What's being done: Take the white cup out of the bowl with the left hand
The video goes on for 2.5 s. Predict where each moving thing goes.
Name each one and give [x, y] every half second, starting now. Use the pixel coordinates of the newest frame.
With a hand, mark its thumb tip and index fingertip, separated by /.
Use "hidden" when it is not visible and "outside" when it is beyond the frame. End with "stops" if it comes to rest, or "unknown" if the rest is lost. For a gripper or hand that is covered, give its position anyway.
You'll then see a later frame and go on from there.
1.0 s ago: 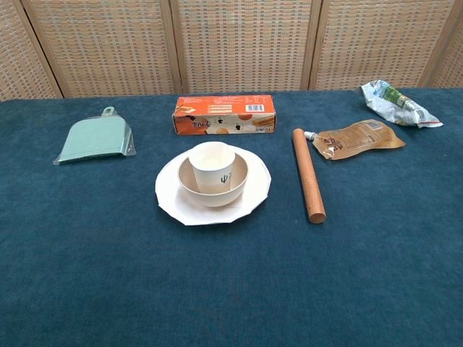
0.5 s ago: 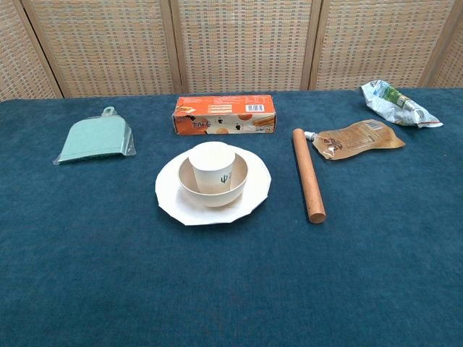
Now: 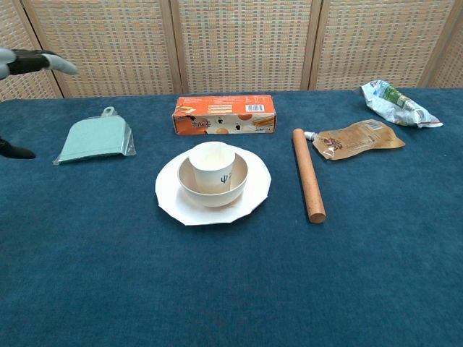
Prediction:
white paper cup: [213, 169] [213, 169] [213, 169] [212, 167] [177, 118] [133, 148]
left robot hand: [34, 155]/[77, 72] [130, 151]/[176, 94] [171, 171]/[208, 127] [191, 171]/[215, 142] [157, 120]/[176, 89] [113, 151]/[134, 123]

